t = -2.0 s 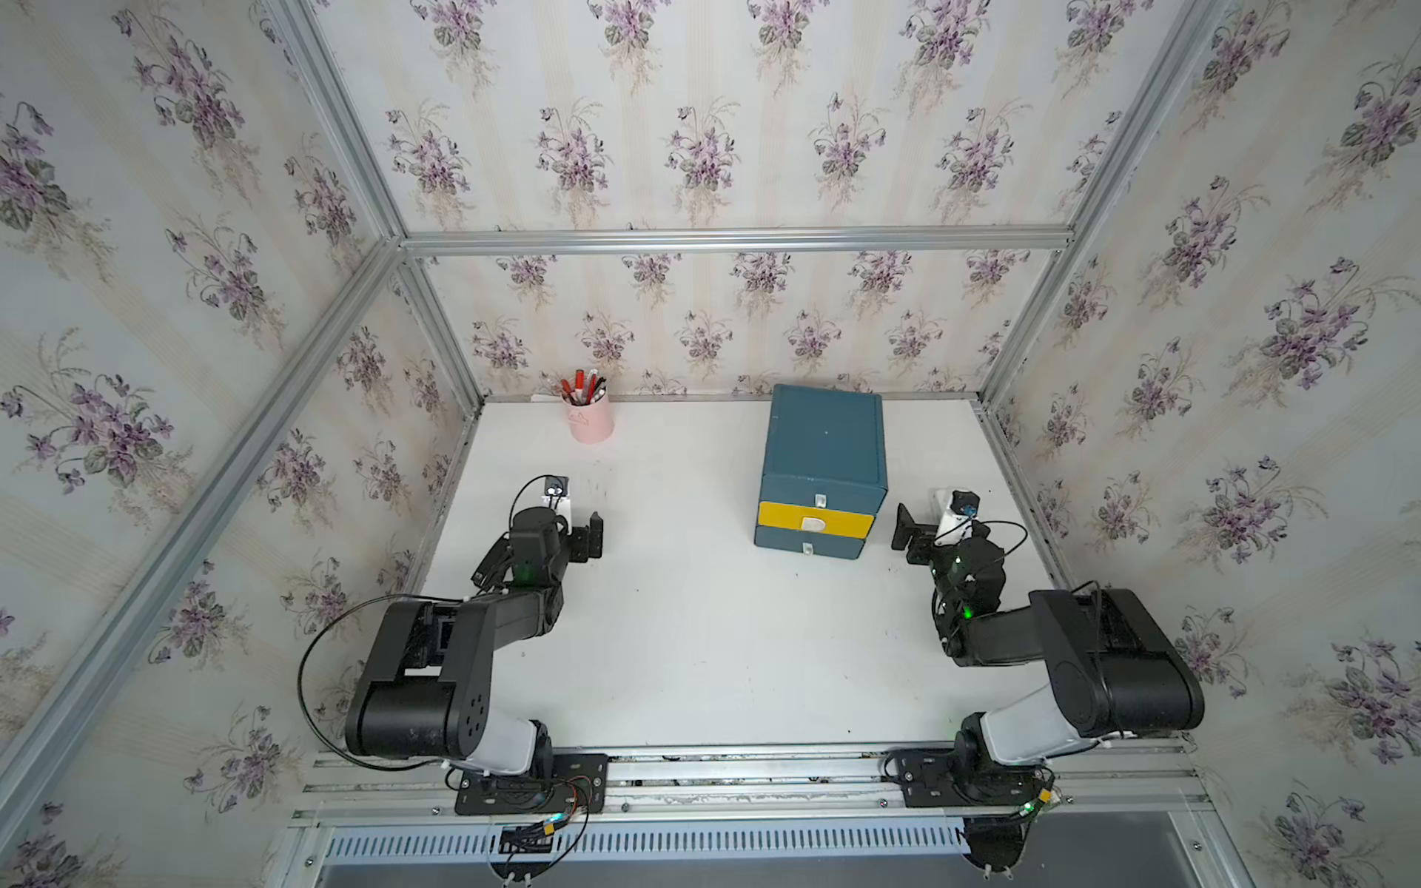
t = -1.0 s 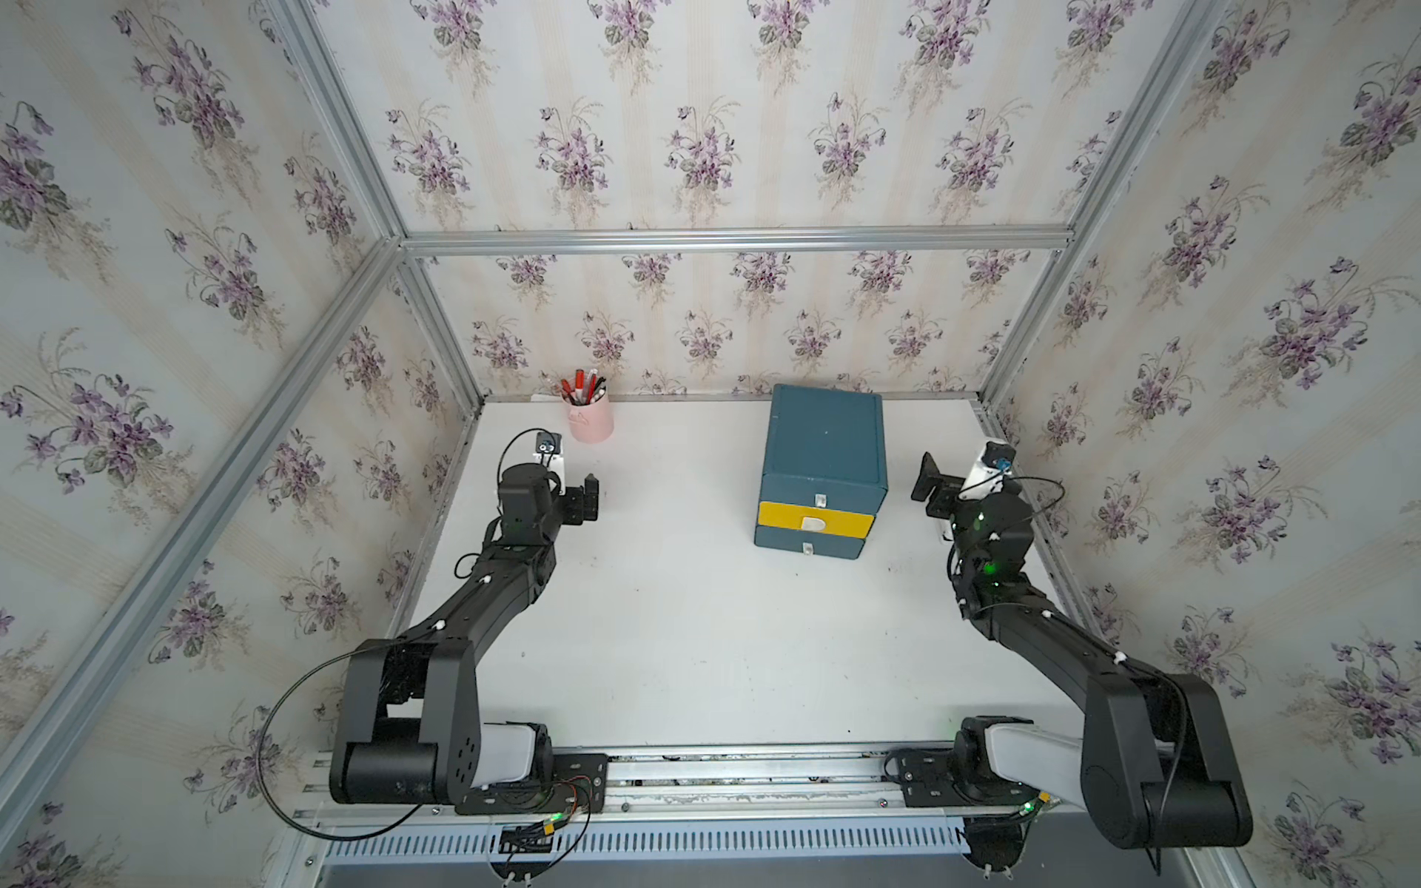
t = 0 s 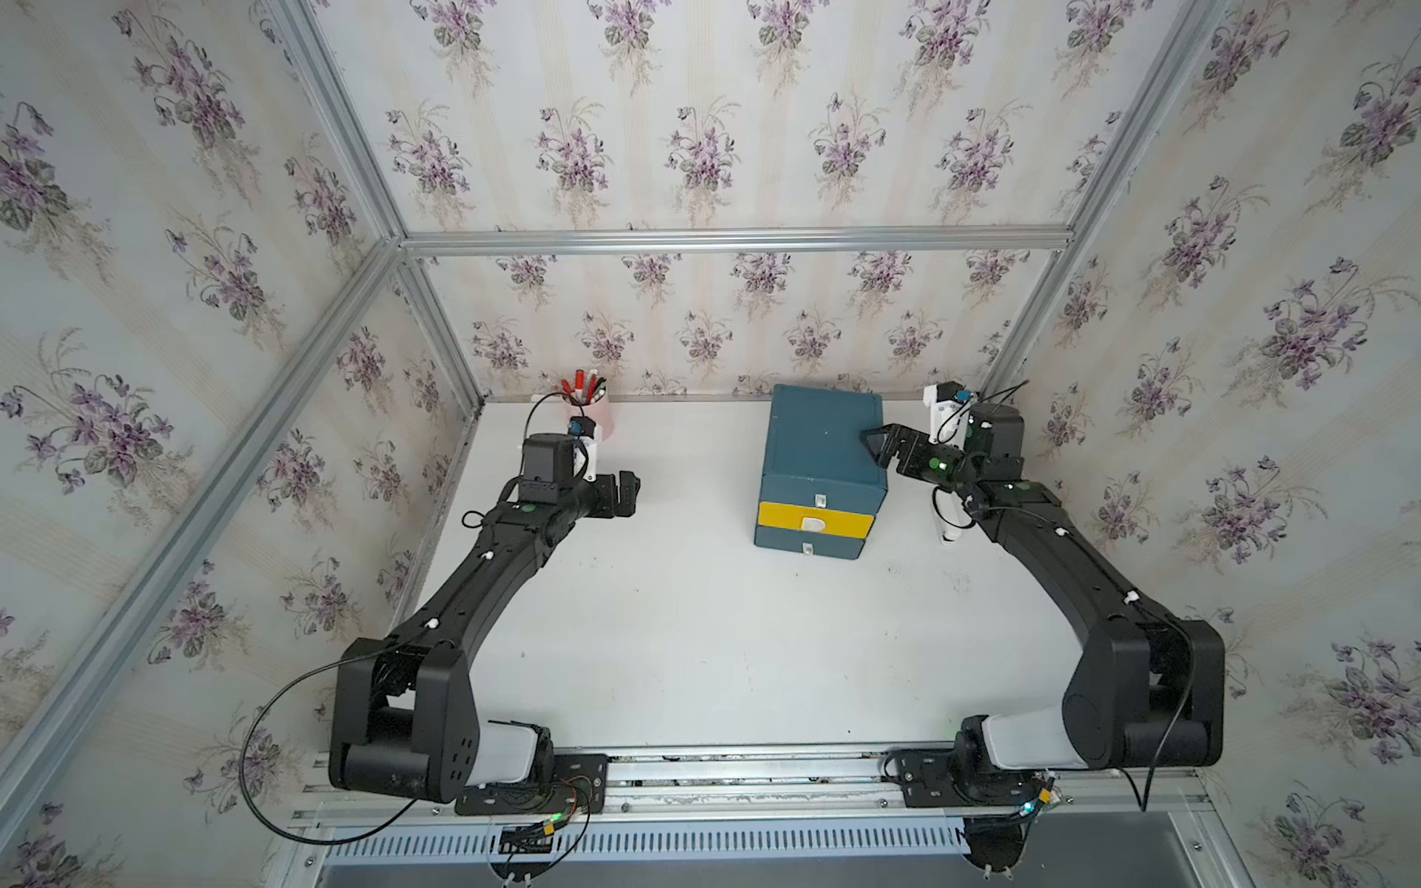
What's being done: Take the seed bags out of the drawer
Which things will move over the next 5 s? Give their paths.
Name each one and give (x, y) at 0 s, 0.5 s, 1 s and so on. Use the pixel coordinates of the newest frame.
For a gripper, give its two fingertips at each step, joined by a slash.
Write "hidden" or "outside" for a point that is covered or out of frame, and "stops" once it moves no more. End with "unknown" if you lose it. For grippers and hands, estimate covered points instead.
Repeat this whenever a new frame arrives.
teal drawer cabinet: (821, 468) (806, 466) (757, 462) (701, 462) stops
teal drawer: (824, 455) (806, 453) (757, 448) (699, 448) (688, 448) (688, 448) (690, 448) (690, 446) (690, 446) (690, 446) (698, 464)
yellow drawer: (817, 480) (802, 477) (755, 473) (701, 475) stops
left gripper: (633, 508)/(637, 475) (637, 508)/(642, 475) (629, 507)/(633, 472) (623, 498)/(622, 462) (640, 482)/(638, 447) (662, 482)/(664, 450) stops
right gripper: (877, 462)/(861, 433) (846, 460)/(830, 440) (795, 446)/(777, 428) (739, 444)/(721, 428) (734, 447)/(715, 432) (760, 471)/(740, 447) (730, 521)/(706, 500) (718, 511)/(698, 489) (717, 504)/(699, 484) (710, 495)/(703, 487) (714, 511)/(709, 506)

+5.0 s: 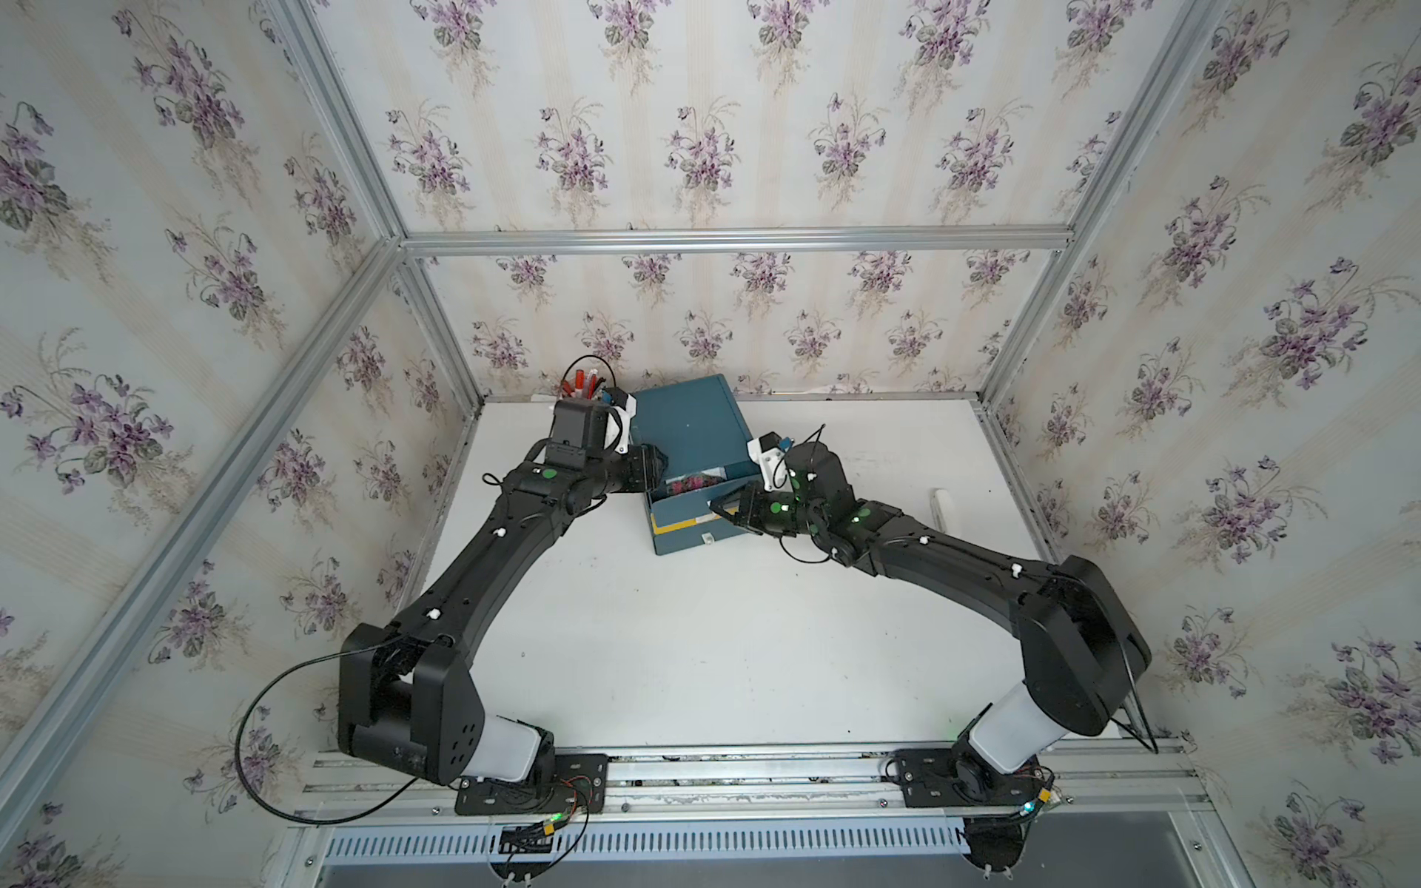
teal drawer: (697, 462) (711, 495) (722, 528) stops
green and white seed bag: (690, 462) (705, 495) (715, 528) stops
right gripper: (713, 508)/(708, 504) (731, 544)/(727, 540) (742, 579)/(739, 573) (735, 579)/(733, 573) (731, 575)/(731, 562) (742, 542)/(732, 527) (731, 512)/(722, 498) (725, 517)/(714, 503) stops

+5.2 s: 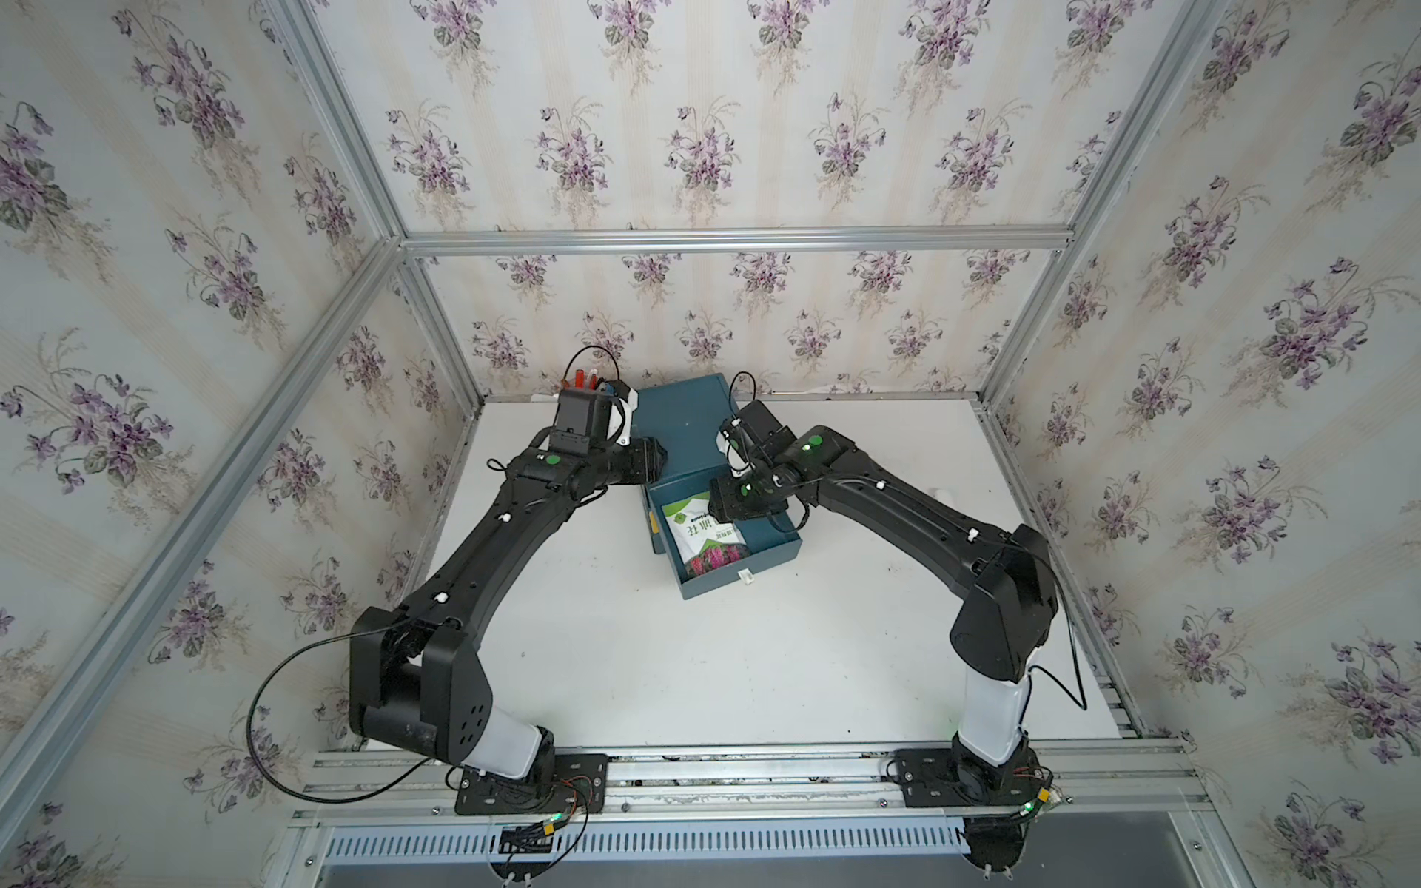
green and white seed bag: (704, 533) (699, 535) (697, 537) (695, 537) (717, 518) (758, 495) (820, 462) (855, 488) (853, 512) stops
right gripper: (719, 524)/(708, 511) (719, 531)/(708, 519) (715, 528)/(706, 522) (717, 531)/(713, 526) (736, 506)/(731, 499) (772, 478)/(768, 471) (839, 449)/(834, 443) (870, 473)/(866, 468) (864, 495)/(861, 488) (865, 507)/(862, 494) (872, 500)/(866, 474)

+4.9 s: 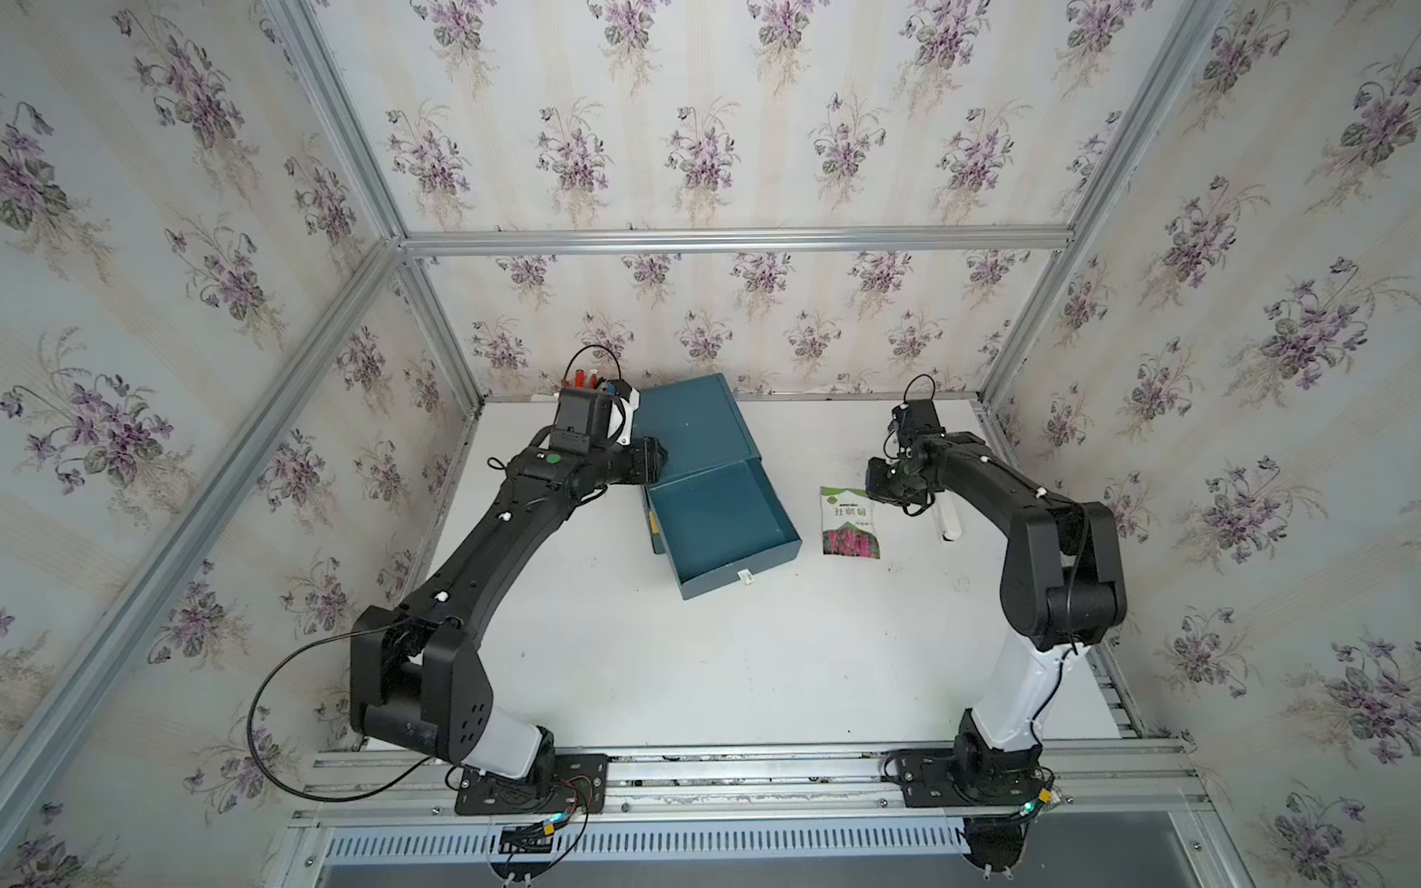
teal drawer: (724, 528) (724, 528) (724, 528) (724, 527) (724, 525) (719, 512) (708, 484) (699, 460) (694, 448) stops
right gripper: (873, 499)/(868, 473) (867, 506)/(850, 483) (832, 550)/(807, 528) (785, 602)/(757, 576) (755, 615)/(730, 584) (730, 610)/(704, 575) (713, 581)/(691, 545) (705, 550)/(687, 515) (697, 535)/(681, 498) (700, 541)/(685, 501) (708, 566)/(695, 528)

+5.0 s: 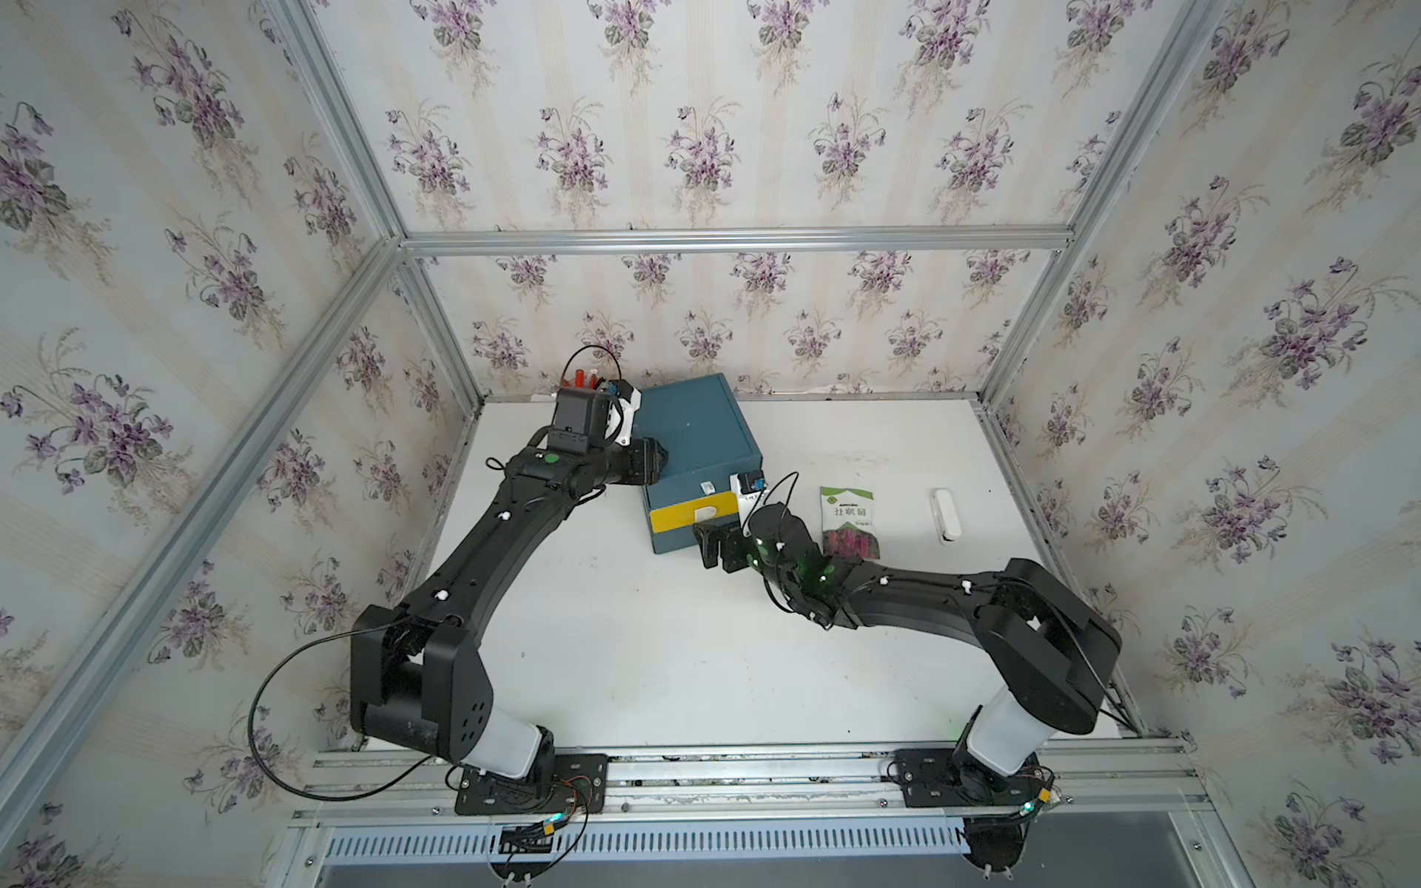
yellow drawer: (695, 473) (695, 473) (695, 471) (695, 469) (696, 471) (699, 481) (709, 509) (715, 533) stops
purple flower seed bag: hidden hidden hidden hidden hidden (692, 483) (700, 507) (706, 528) stops
right gripper: (708, 566)/(695, 528) (702, 564)/(693, 524) (697, 558)/(691, 516) (701, 545)/(694, 512) (704, 523)/(697, 513) (710, 530)/(703, 521) (720, 560)/(714, 551) (731, 588)/(724, 579) (738, 602)/(726, 581) (737, 582)/(717, 546) (716, 554)/(699, 526)

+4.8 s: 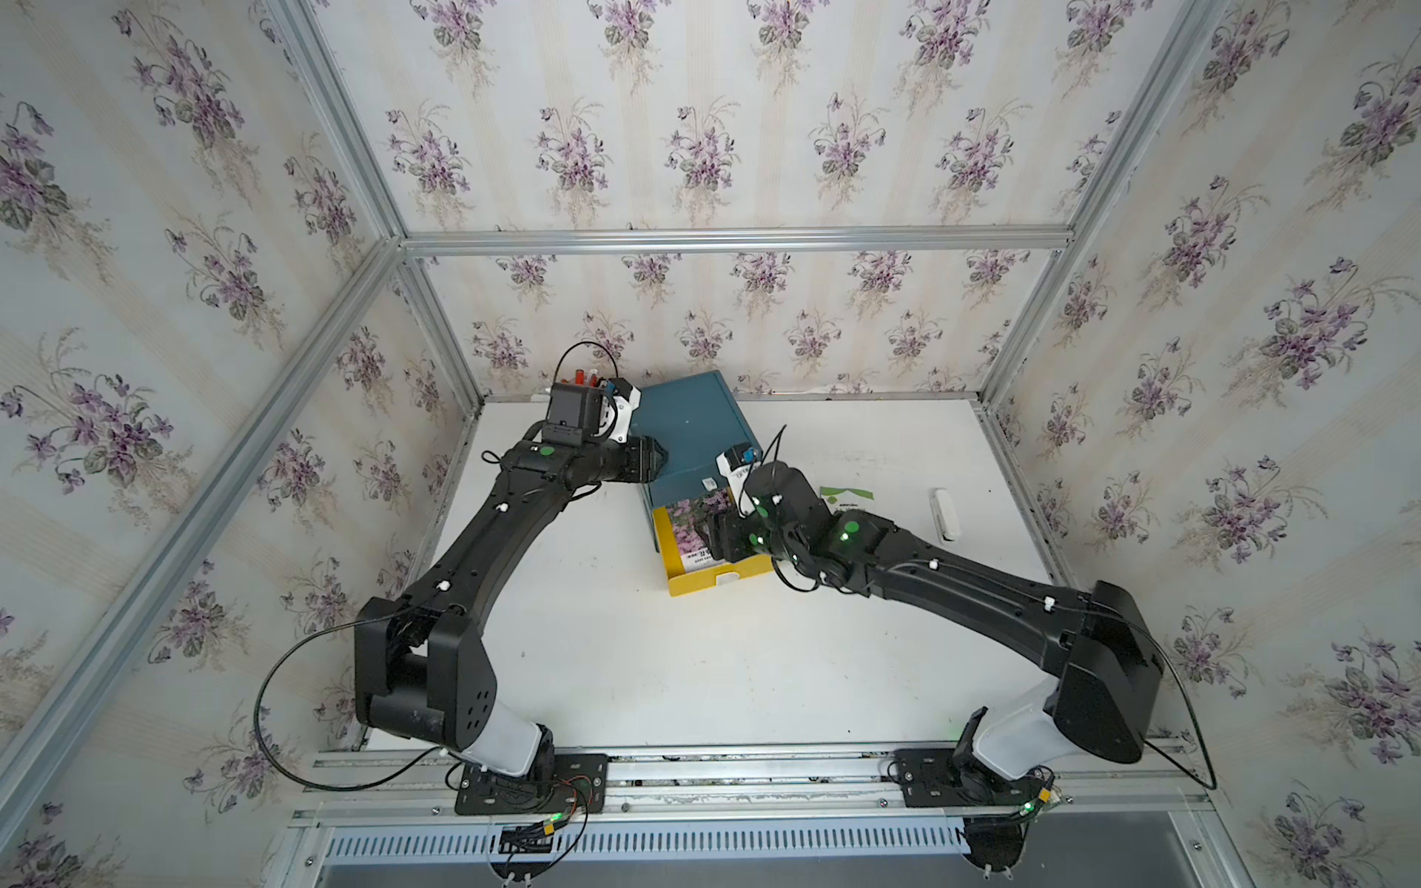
purple flower seed bag: (706, 528) (706, 528) (706, 528) (702, 519) (694, 512) (689, 511) (689, 512) (696, 513) (707, 506) (733, 502) (792, 500)
right gripper: (715, 555)/(695, 524) (718, 553)/(705, 529) (721, 557)/(711, 537) (719, 549)/(710, 532) (716, 541)/(705, 526) (716, 537)/(707, 524) (718, 531)/(713, 523) (722, 523)/(718, 516) (731, 513)/(726, 506) (757, 511)/(753, 504) (817, 511)/(812, 504)

